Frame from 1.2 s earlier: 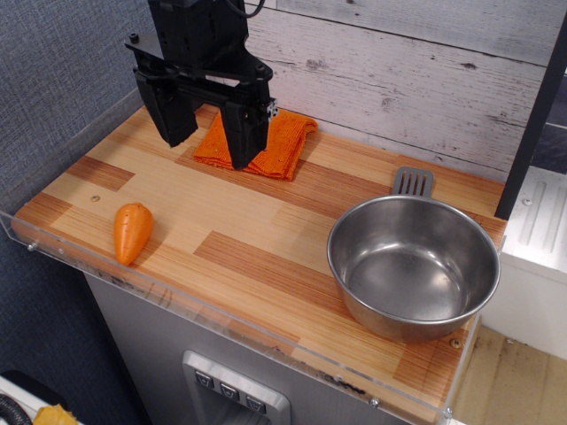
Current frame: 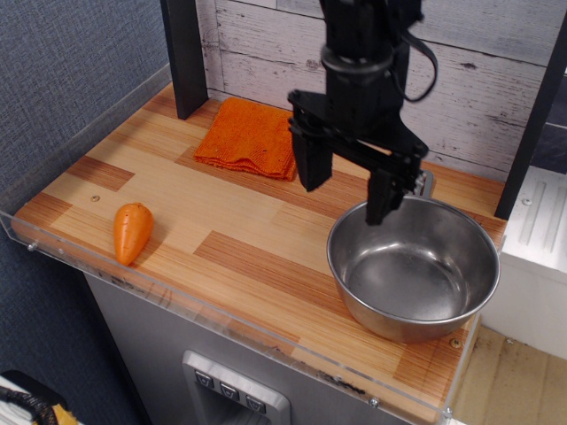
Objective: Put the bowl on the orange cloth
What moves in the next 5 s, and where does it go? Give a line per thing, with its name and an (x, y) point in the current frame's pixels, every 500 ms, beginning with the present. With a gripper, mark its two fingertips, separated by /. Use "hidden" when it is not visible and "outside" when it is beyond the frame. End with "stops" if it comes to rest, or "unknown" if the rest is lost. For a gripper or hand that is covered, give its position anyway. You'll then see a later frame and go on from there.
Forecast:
steel bowl: (412, 268) (412, 268) (410, 269) (407, 264) (385, 199) (318, 110) (276, 97) (254, 105) (247, 116) (249, 121) (247, 121)
black robot gripper: (313, 189)/(376, 223) (310, 225)/(370, 260) (314, 252)/(356, 277) (318, 241)/(340, 256) (297, 174)/(315, 186) (240, 102)/(258, 112) (208, 96)/(224, 104) (191, 105)/(206, 112) (183, 109)/(206, 115) (186, 90)/(228, 96) (207, 52)/(259, 64)

